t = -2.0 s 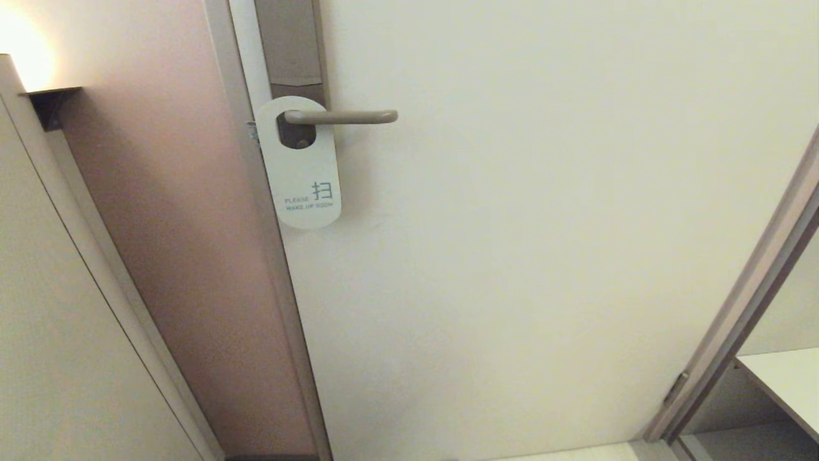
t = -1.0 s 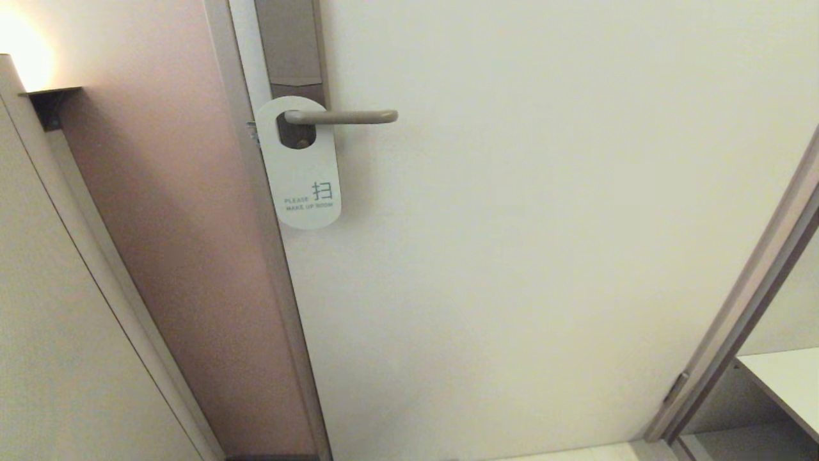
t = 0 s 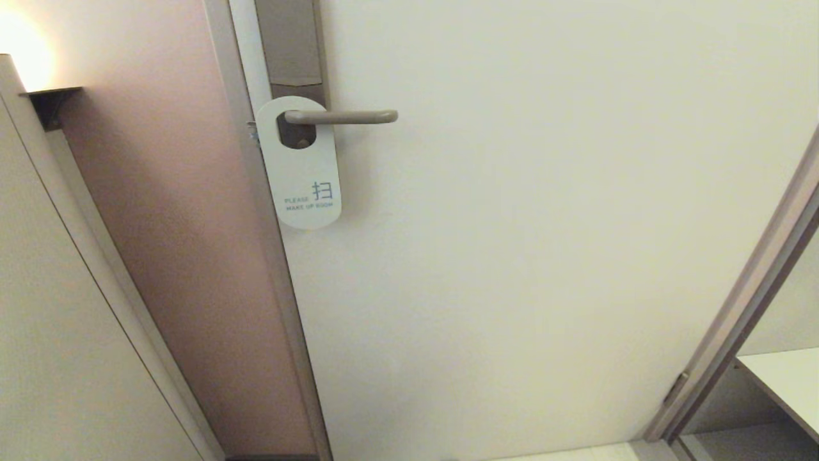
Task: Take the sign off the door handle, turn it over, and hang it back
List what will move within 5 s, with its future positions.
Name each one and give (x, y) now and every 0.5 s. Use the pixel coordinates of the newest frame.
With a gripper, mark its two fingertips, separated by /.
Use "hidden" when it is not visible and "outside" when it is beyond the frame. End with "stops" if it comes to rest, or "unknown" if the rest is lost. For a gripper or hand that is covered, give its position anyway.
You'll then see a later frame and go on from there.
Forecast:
robot's left gripper: outside outside (89, 258)/(91, 259) (174, 236)/(175, 236) (179, 227)/(180, 227) (215, 224)/(215, 224) (232, 198)/(233, 198) (241, 196)/(242, 196) (246, 203)/(246, 203) (241, 198)/(251, 203) (237, 181)/(253, 192)

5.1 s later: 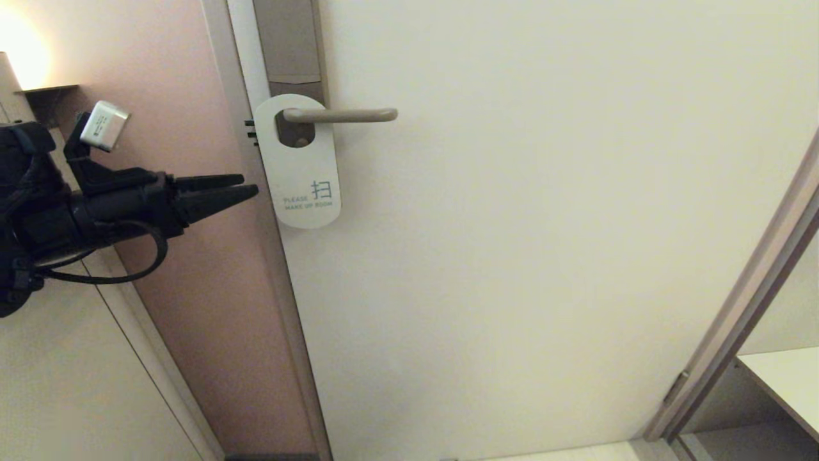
robot's left gripper: (242, 184)/(256, 196) (253, 180)/(264, 193) (272, 183)/(283, 198) (282, 184)/(293, 199) (297, 182)/(307, 197) (312, 179)/(323, 195) (318, 178)/(329, 196) (317, 172)/(328, 192) stops

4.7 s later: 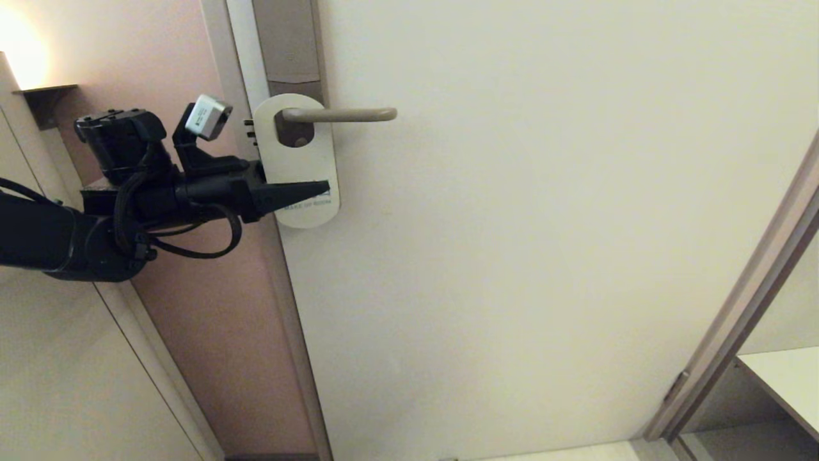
robot's left gripper: (321, 174)/(326, 191) (320, 172)/(325, 189) (320, 175)/(323, 183) (317, 180)/(317, 181) (311, 171)/(311, 172) (308, 177)/(308, 178) (306, 179)/(307, 180) (306, 178)/(306, 179) (315, 182)/(316, 182) (318, 187)/(319, 188) (325, 181)/(327, 181)

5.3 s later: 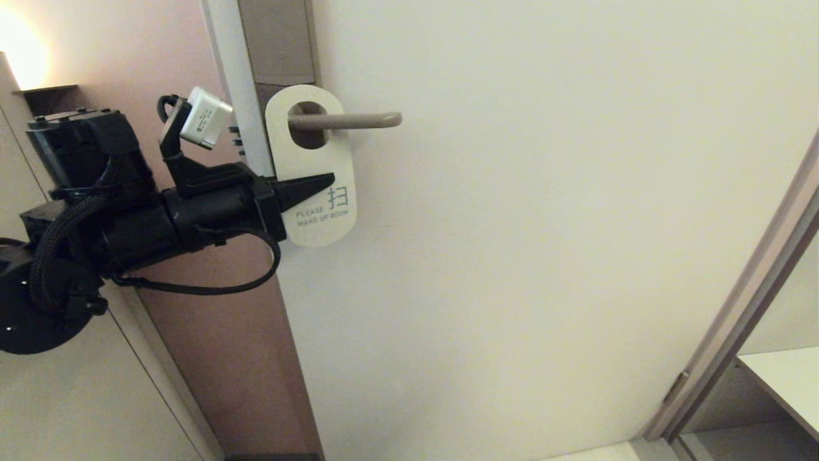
white door hanger sign: (312, 166) (322, 170) (330, 167) (343, 161) (354, 161) (365, 162) (378, 160) (390, 161) (404, 169) (427, 188) (453, 212)
robot's left gripper: (331, 183)/(333, 184) (336, 186)/(337, 187) (343, 184)/(344, 184) (355, 176)/(357, 177) (363, 178)/(365, 179) (373, 173)/(375, 173) (388, 172)/(390, 173) (399, 178)/(401, 179) (411, 181)/(413, 182) (434, 196)/(436, 197) (461, 240)/(463, 242)

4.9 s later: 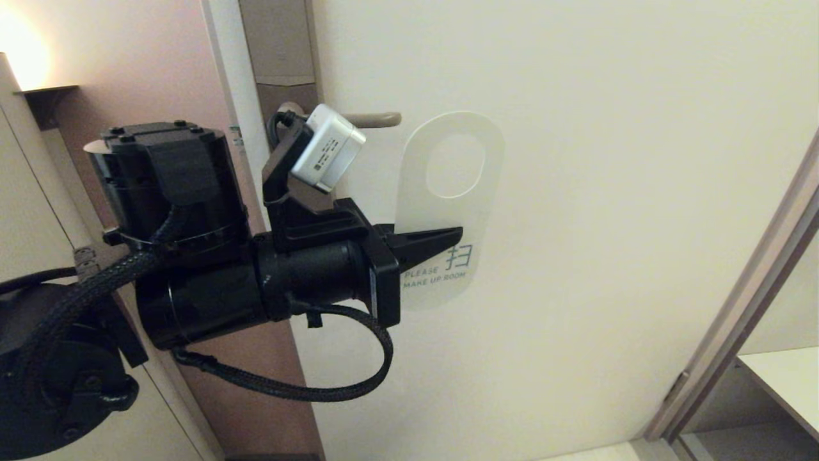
white door hanger sign: (448, 211) (468, 215) (482, 234) (483, 242) (492, 242) (498, 245) (505, 234) (522, 224) (536, 222) (546, 209) (554, 214)
robot's left gripper: (454, 236)/(456, 238) (482, 250)/(484, 252) (494, 271)/(497, 273) (492, 281)/(494, 283) (502, 265)/(503, 266) (507, 267)/(508, 268) (513, 256)/(514, 257) (528, 244)/(530, 245) (545, 245)/(546, 246) (557, 226)/(559, 227) (565, 236)/(566, 237)
robot's right gripper: outside outside outside outside outside outside (794, 355)/(795, 354) (676, 327)/(676, 326) (608, 293)/(608, 292) (591, 283)/(592, 282) (596, 311)/(600, 288)

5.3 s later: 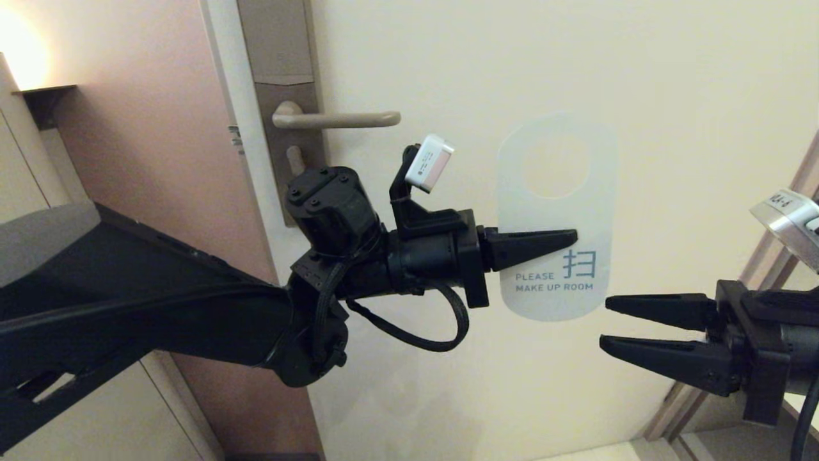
white door hanger sign: (558, 219) (567, 226) (575, 232) (584, 238) (598, 235) (611, 233) (617, 233) (620, 234) (621, 235) stops
robot's left gripper: (570, 241)/(571, 242) (569, 256)/(570, 257) (577, 260)/(578, 262) (598, 261)/(599, 263) (627, 243)/(628, 244) (630, 252)/(632, 253) (633, 250)/(635, 251) (635, 256)/(637, 257) stops
robot's right gripper: (600, 335)/(606, 298) (601, 347)/(609, 295) (589, 349)/(600, 294) (587, 340)/(597, 284) (587, 332)/(598, 276) (589, 338)/(600, 280) (592, 343)/(602, 284) (593, 339)/(603, 280) (594, 337)/(603, 285) (599, 307)/(599, 306) (599, 308)/(599, 307)

